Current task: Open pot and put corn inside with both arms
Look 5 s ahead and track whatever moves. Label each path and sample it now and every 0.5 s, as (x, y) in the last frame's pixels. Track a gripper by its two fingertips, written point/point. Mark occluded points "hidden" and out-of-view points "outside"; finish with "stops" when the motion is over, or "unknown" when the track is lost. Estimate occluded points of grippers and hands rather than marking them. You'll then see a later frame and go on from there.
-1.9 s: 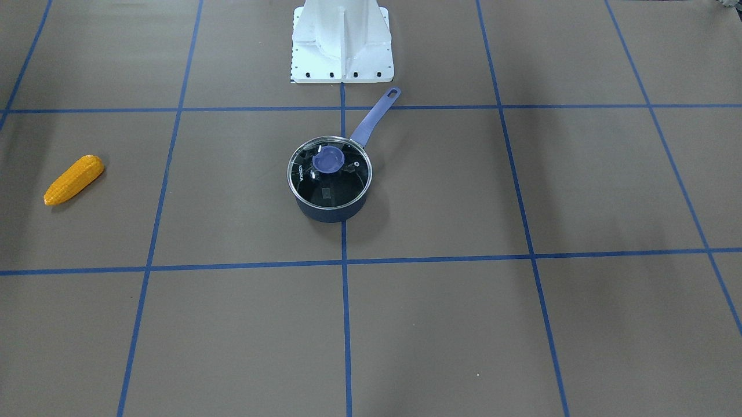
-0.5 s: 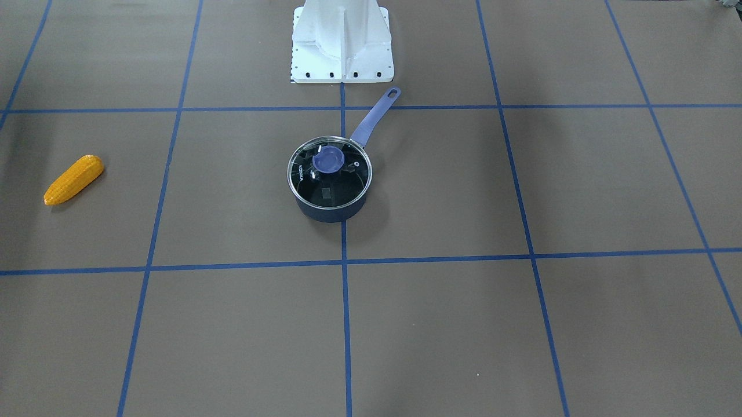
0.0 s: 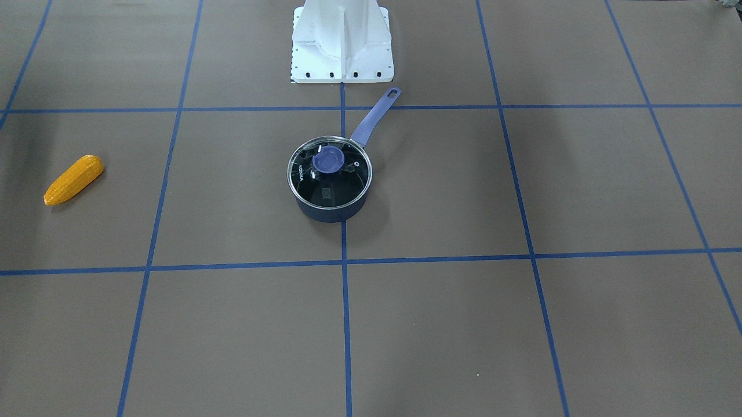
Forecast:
robot's left gripper: outside outside/(701, 158) (619, 197)/(569, 185) (492, 183)/(443, 175) (397, 154)/(350, 154) (347, 152)/(302, 156) (344, 155)/(300, 158) (348, 158)/(304, 160) (349, 160)/(306, 162) (350, 164)/(308, 165) (347, 167)/(314, 168)

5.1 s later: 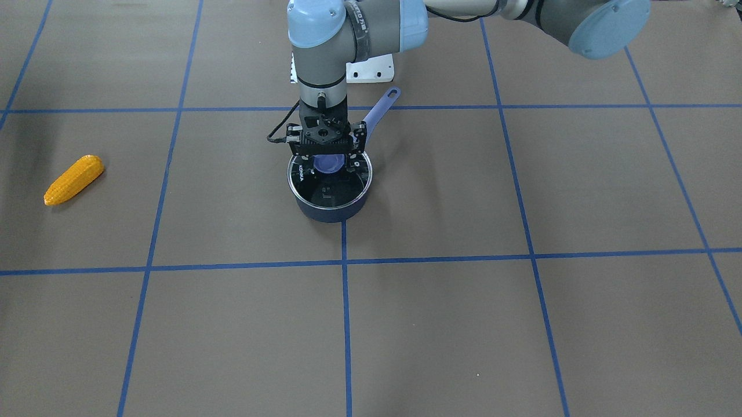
glass lid with blue knob: (329, 170) (356, 163) (389, 157) (473, 158) (558, 159) (611, 162) (614, 168) (614, 173) stops
robot's left gripper: (347, 167)/(314, 167) (354, 156)/(322, 156) (458, 151)/(424, 146) (584, 158)/(551, 148) (622, 152)/(593, 140) (634, 166)/(608, 154) (638, 170)/(612, 159) (638, 173)/(610, 160) (664, 175)/(625, 159) outside/(705, 152) outside

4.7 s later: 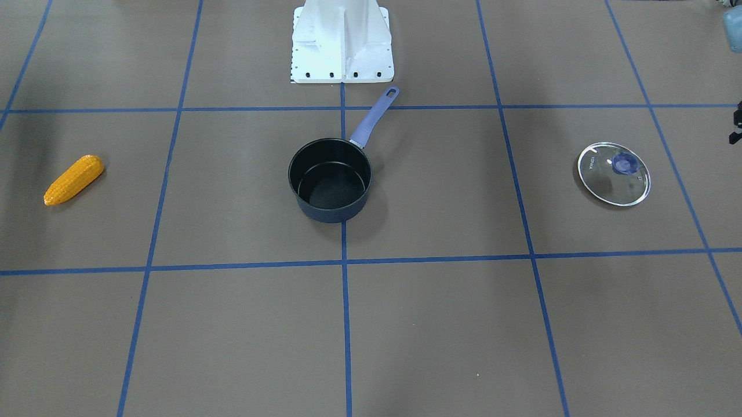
yellow corn cob: (74, 180) (74, 180) (74, 180) (74, 180) (74, 180) (80, 180) (124, 186) (168, 191) (212, 195) (256, 192) (301, 188)
robot's right gripper: outside outside (24, 178)/outside (80, 186)/(38, 177) (86, 192)/(48, 182) (85, 195)/(51, 186) (93, 193)/(77, 189) (139, 200)/(123, 199) (229, 206)/(211, 207) (309, 191)/(291, 194) (333, 177)/(315, 180)

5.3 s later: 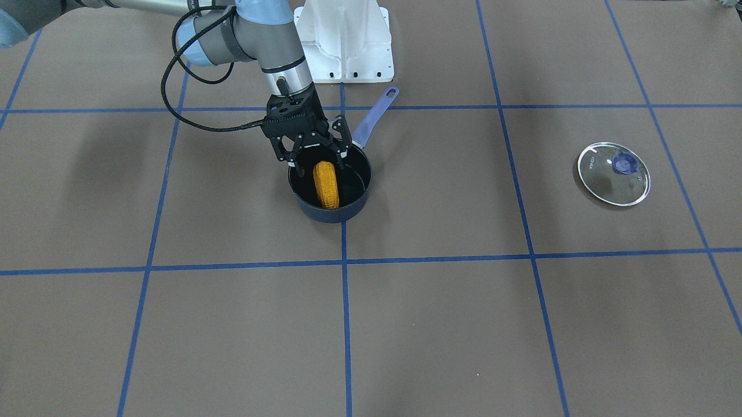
robot's right gripper: (345, 174)/(308, 180) (298, 210)/(250, 216) (145, 252)/(84, 262) outside outside outside outside outside outside stops

